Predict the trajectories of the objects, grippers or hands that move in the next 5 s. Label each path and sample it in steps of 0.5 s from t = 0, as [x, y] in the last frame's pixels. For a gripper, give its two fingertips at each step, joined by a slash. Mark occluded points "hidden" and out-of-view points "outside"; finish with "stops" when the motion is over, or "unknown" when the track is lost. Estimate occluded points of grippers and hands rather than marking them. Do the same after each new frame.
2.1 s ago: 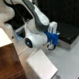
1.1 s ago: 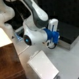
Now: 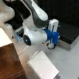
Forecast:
black jewelry box lid with gray lining: [64, 31] [64, 31] [64, 31] [64, 31] [64, 31] [64, 31] [64, 31] [64, 31] [64, 30] [64, 29] [65, 28]
gripper: [57, 36]/[59, 28] [57, 38]/[60, 29] [55, 40]/[58, 31] [54, 42]/[57, 33] [56, 42]/[58, 33] [56, 41]/[59, 32] [57, 40]/[59, 33] [58, 38]/[58, 36] [58, 37]/[58, 36] [58, 35]/[58, 33] [58, 33]/[58, 32]

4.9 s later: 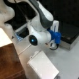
black jewelry box lid with gray lining: [65, 29] [65, 27] [66, 24] [67, 22] [68, 20] [69, 18] [70, 17] [71, 17] [72, 16] [73, 16] [73, 15]
gripper: [58, 33]/[58, 32] [59, 29]/[59, 28] [60, 24]/[60, 23] [62, 20]/[62, 19] [63, 17]/[63, 15] [65, 13]/[65, 12] [67, 10]/[67, 9] [68, 9]/[68, 8] [69, 9]/[70, 6] [70, 11]/[72, 3] [70, 12]/[73, 1]

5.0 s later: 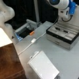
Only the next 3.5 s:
gripper: [70, 12]/[73, 1] [70, 11]/[73, 1] [69, 11]/[73, 1] [64, 15]/[70, 4] [55, 23]/[60, 13] [50, 29]/[56, 21] [46, 34]/[53, 27] [44, 38]/[51, 31]

